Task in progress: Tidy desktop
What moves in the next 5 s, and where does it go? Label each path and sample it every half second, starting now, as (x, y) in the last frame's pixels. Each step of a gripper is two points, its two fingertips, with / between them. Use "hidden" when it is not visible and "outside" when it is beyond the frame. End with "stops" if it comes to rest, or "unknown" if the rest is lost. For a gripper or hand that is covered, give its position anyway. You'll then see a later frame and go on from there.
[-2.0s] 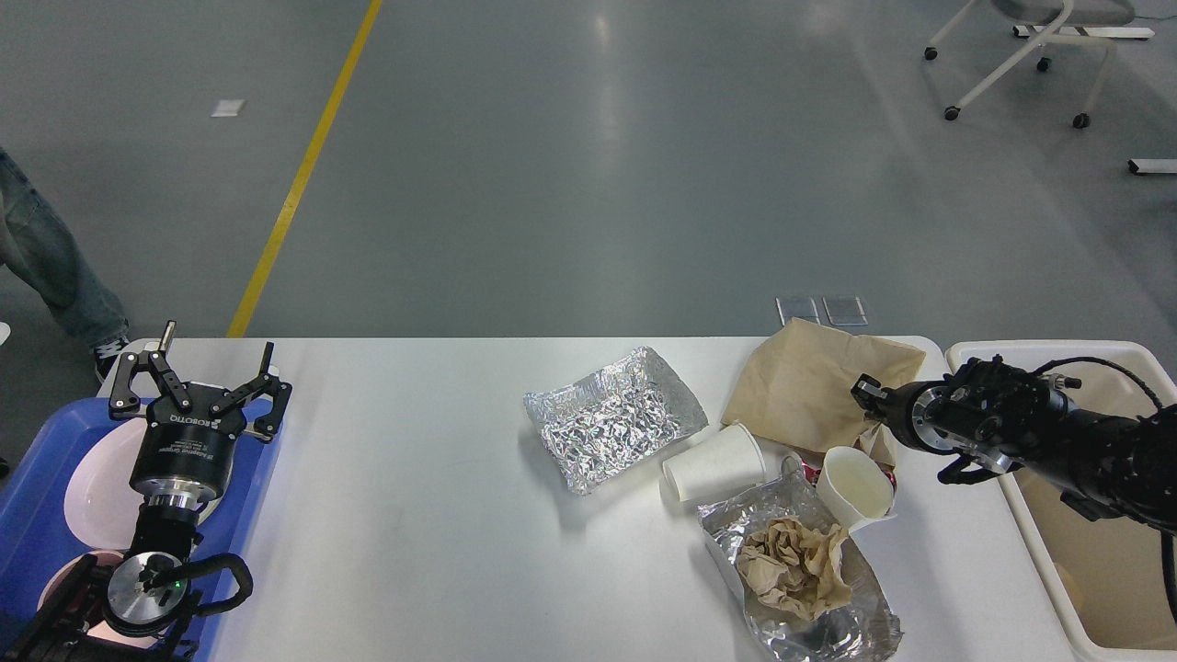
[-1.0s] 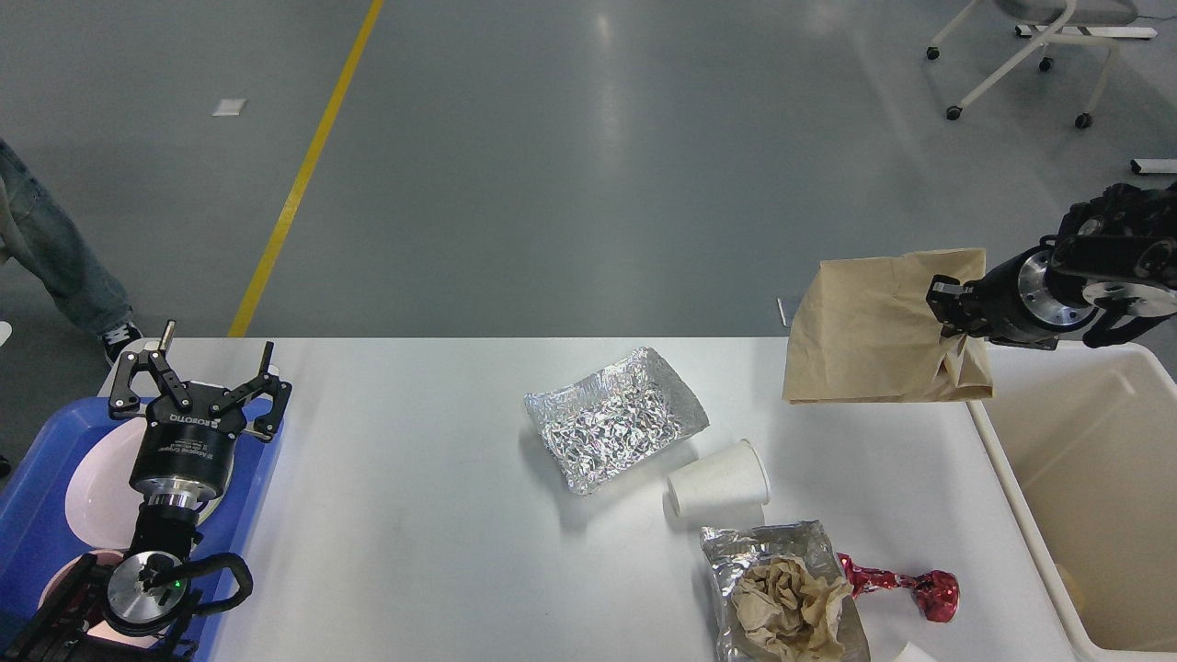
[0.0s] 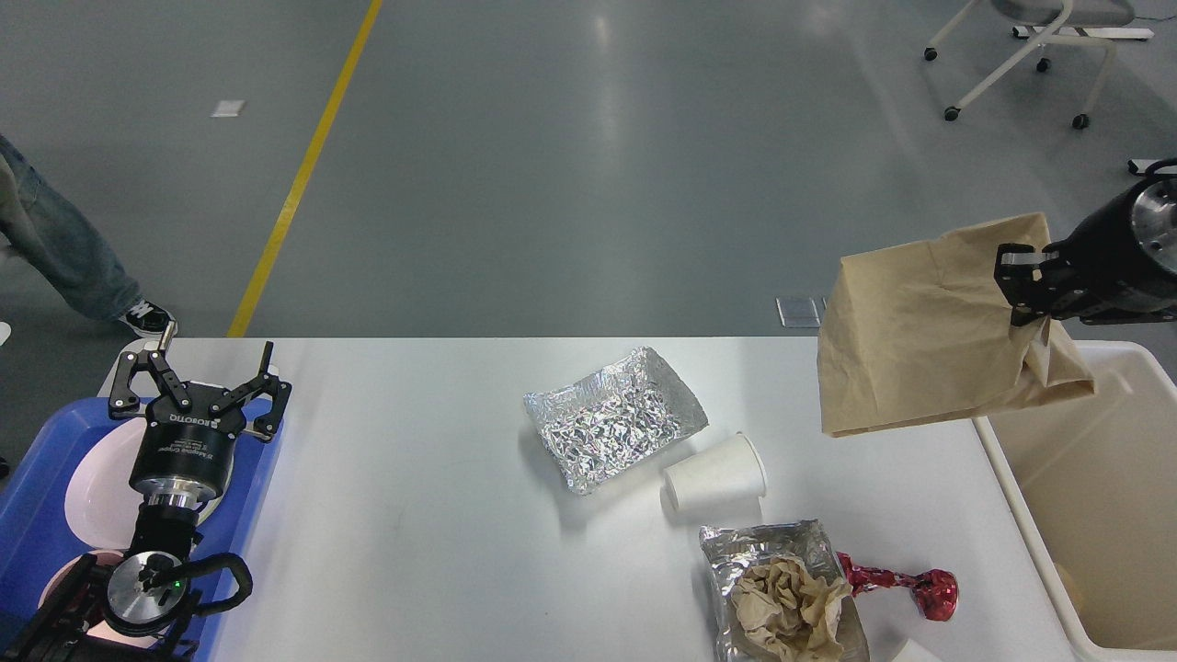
brown paper bag: (943, 331) (1091, 353) (1141, 448) (1120, 516) (1108, 525) (1087, 560) (1078, 541) stops
robot's right gripper: (1023, 310)/(1023, 310) outside outside outside (1134, 526)/outside (1122, 516)/outside (1106, 430)/outside (989, 315)/(1082, 320) (808, 326)/(912, 338) (789, 355)/(899, 370) (794, 389)/(901, 406)

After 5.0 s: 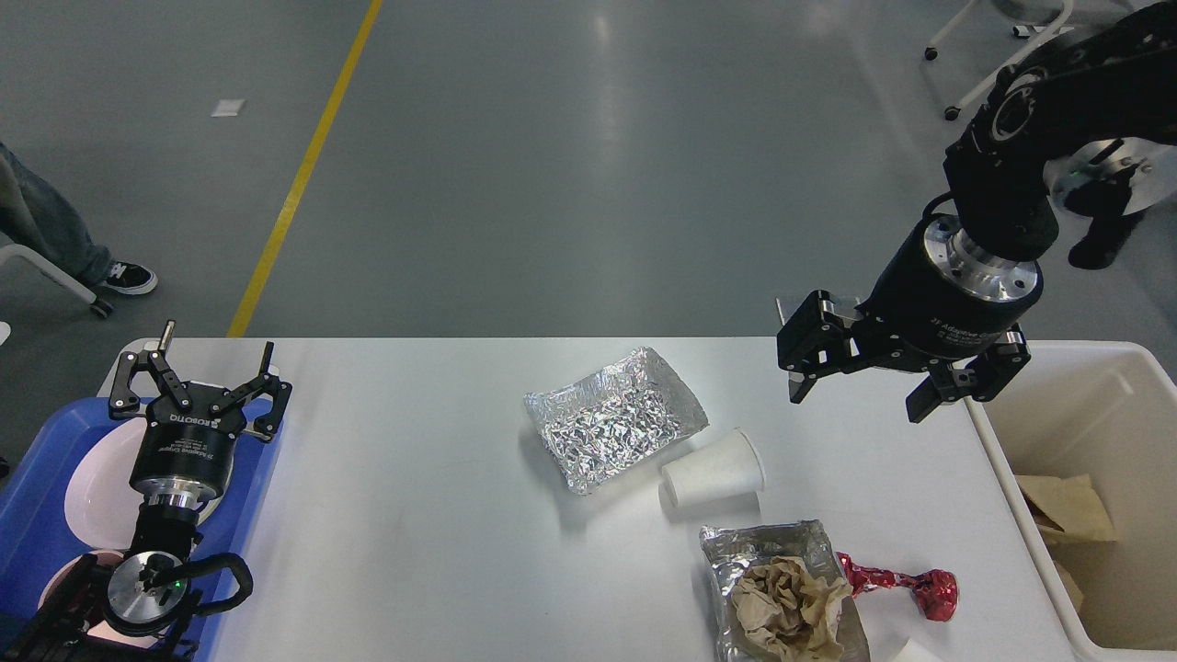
crinkled shiny foil sheet: (616, 419) (616, 419) (616, 419) (616, 419) (616, 419) (616, 419) (616, 419) (623, 416) (570, 372) (631, 322) (748, 310)
robot's right gripper: (794, 389)/(901, 406) (699, 404)/(791, 424) (613, 416)/(664, 479) (559, 433)/(585, 504) (593, 442)/(613, 494) (606, 449)/(621, 489) (602, 467)/(606, 481) (598, 475)/(598, 475) (558, 447)/(558, 447) (641, 404)/(641, 404) (817, 376)/(817, 376)

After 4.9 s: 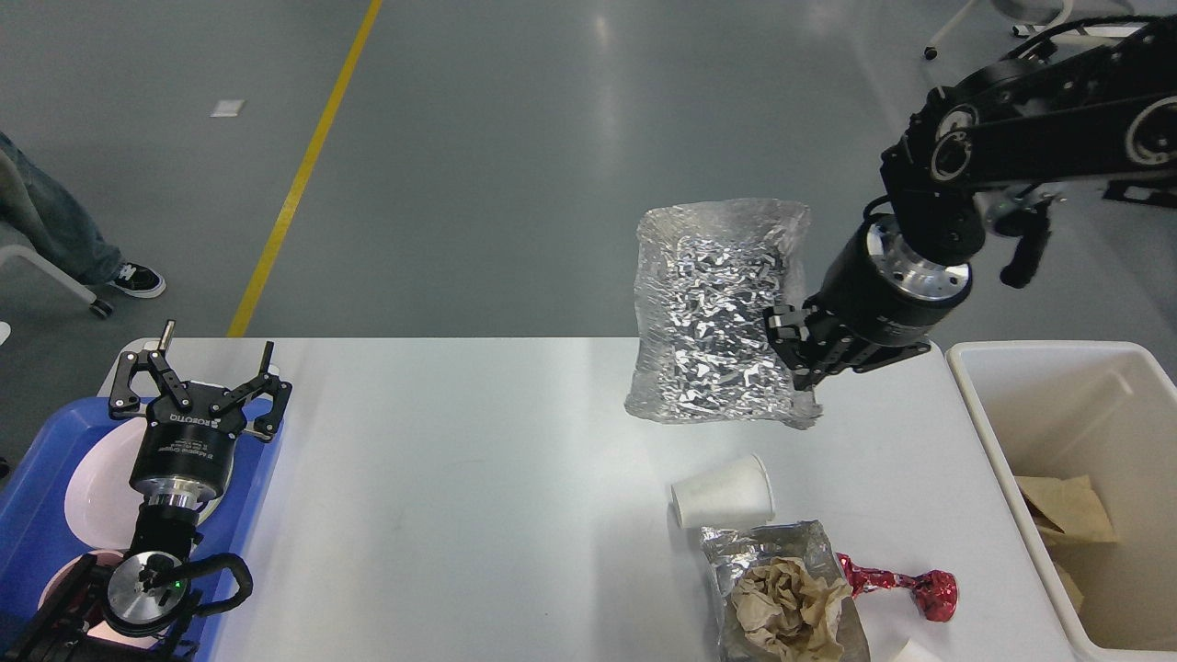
crinkled shiny foil sheet: (721, 314) (912, 296) (1133, 343) (1128, 419) (1122, 478) (1099, 533) (1105, 582) (1110, 593) stops
robot's right gripper: (782, 376)/(782, 376) (989, 365)/(989, 365) outside (1164, 537)/(1164, 537) (1147, 556)/(1147, 556) (1120, 536)/outside (1119, 522)/outside (1054, 433)/(1141, 471) (950, 431)/(1054, 442) (833, 396)/(952, 390) (824, 407)/(942, 405)

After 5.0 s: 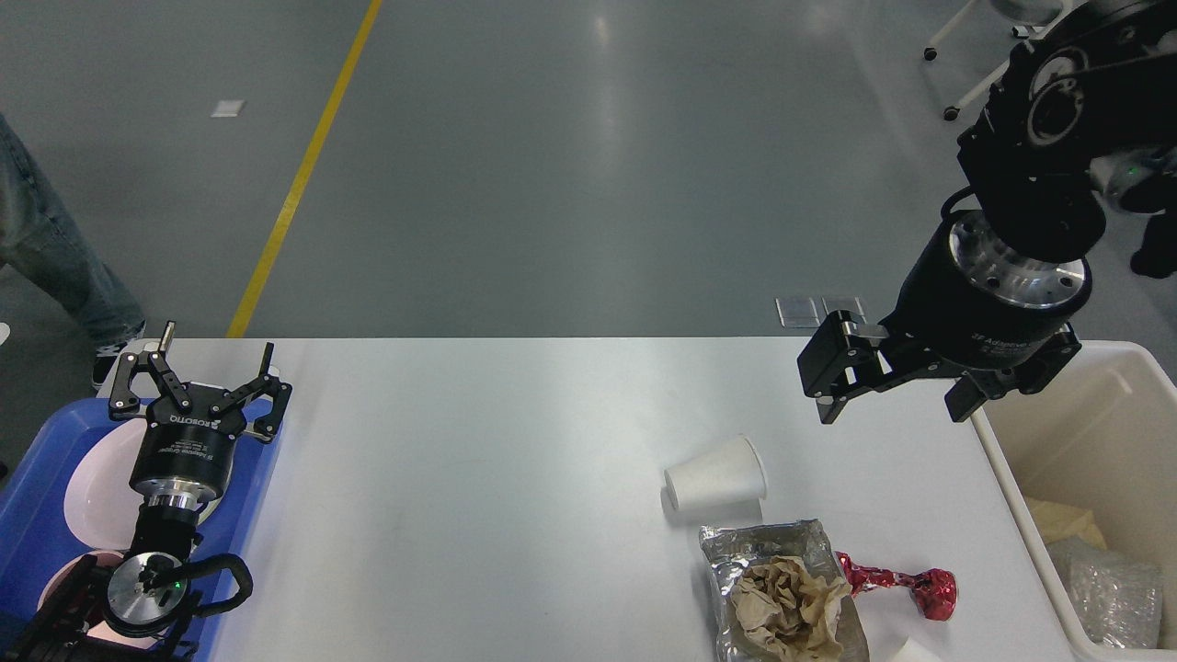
crumpled brown paper wad: (791, 609) (791, 609) (791, 609) (791, 609) (790, 611) (785, 618) (793, 625) (816, 607) (844, 513) (866, 435) (996, 399)
robot's right gripper: (824, 407)/(942, 405) (745, 471)/(827, 506) (727, 526)/(791, 602) (721, 557)/(764, 635) (743, 568)/(776, 645) (746, 598)/(756, 624) (748, 613)/(748, 613) (775, 601)/(775, 601) (815, 526)/(815, 526) (844, 422)/(844, 422) (953, 397)/(953, 397)

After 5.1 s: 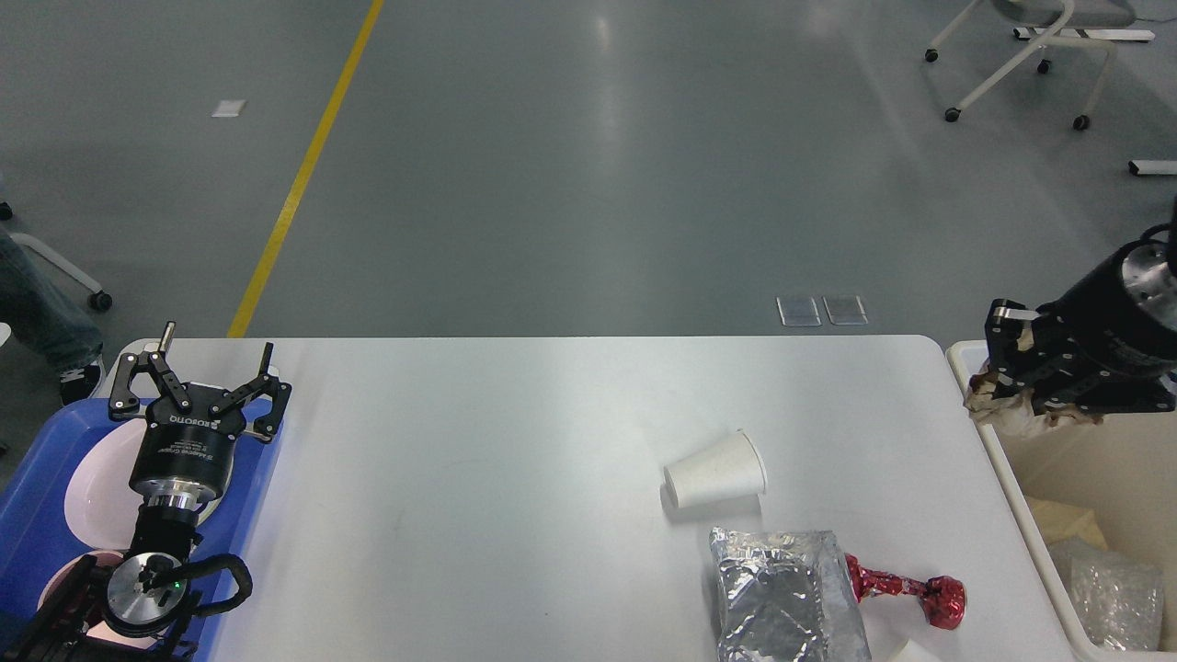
crumpled brown paper wad: (1026, 395) (1139, 454) (1155, 536) hidden hidden (1115, 616) (1122, 624) stops
robot's right gripper: (989, 395)/(989, 395) (1127, 453)/(1127, 453) (1133, 514)/(1133, 514) (1086, 531)/(1140, 576) (1098, 528)/(1169, 589) (1117, 488)/outside (1018, 391)/(1107, 418) (892, 406)/(997, 413) (835, 408)/(951, 409) (810, 448)/(919, 453) (704, 515)/(797, 517)

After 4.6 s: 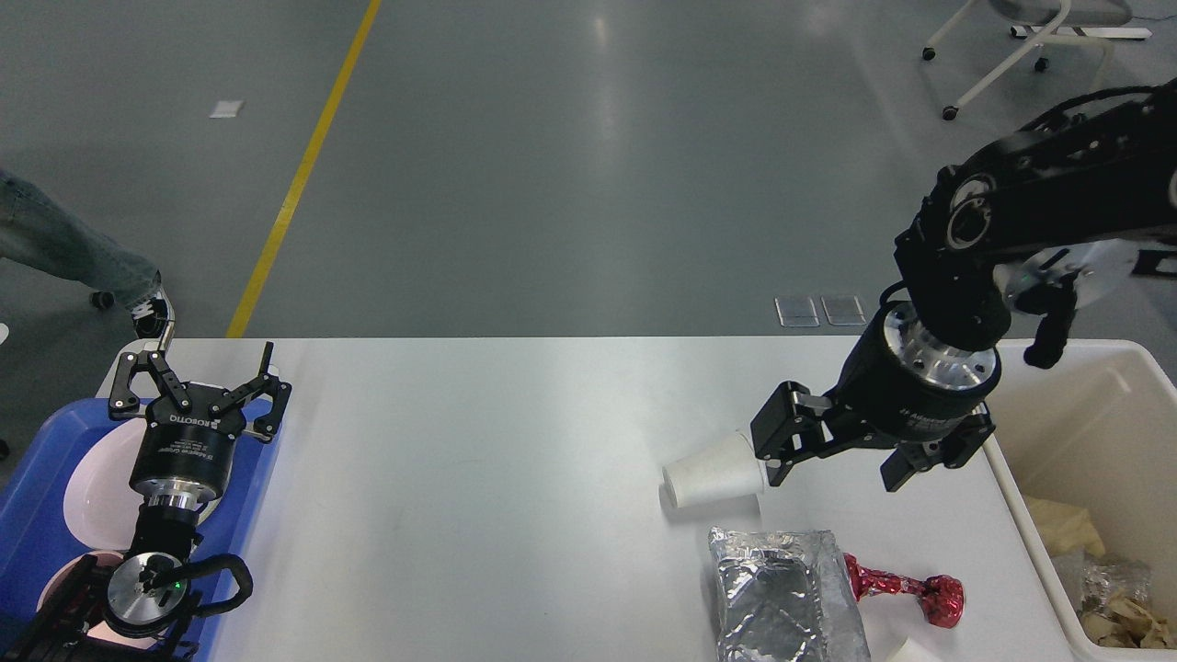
flat silver foil pouch: (789, 609) (789, 609) (789, 609) (789, 609) (789, 609) (797, 613) (789, 614) (915, 537) (1047, 448) (1114, 427) (1169, 456)
robot's right gripper: (780, 466)/(886, 471) (699, 501)/(789, 510) (707, 505)/(762, 572) (762, 509)/(793, 575) (764, 539)/(769, 558) (761, 541)/(761, 541) (722, 542)/(722, 542) (785, 474)/(785, 474) (862, 460)/(862, 460) (975, 398)/(975, 398) (1129, 424)/(1129, 424)

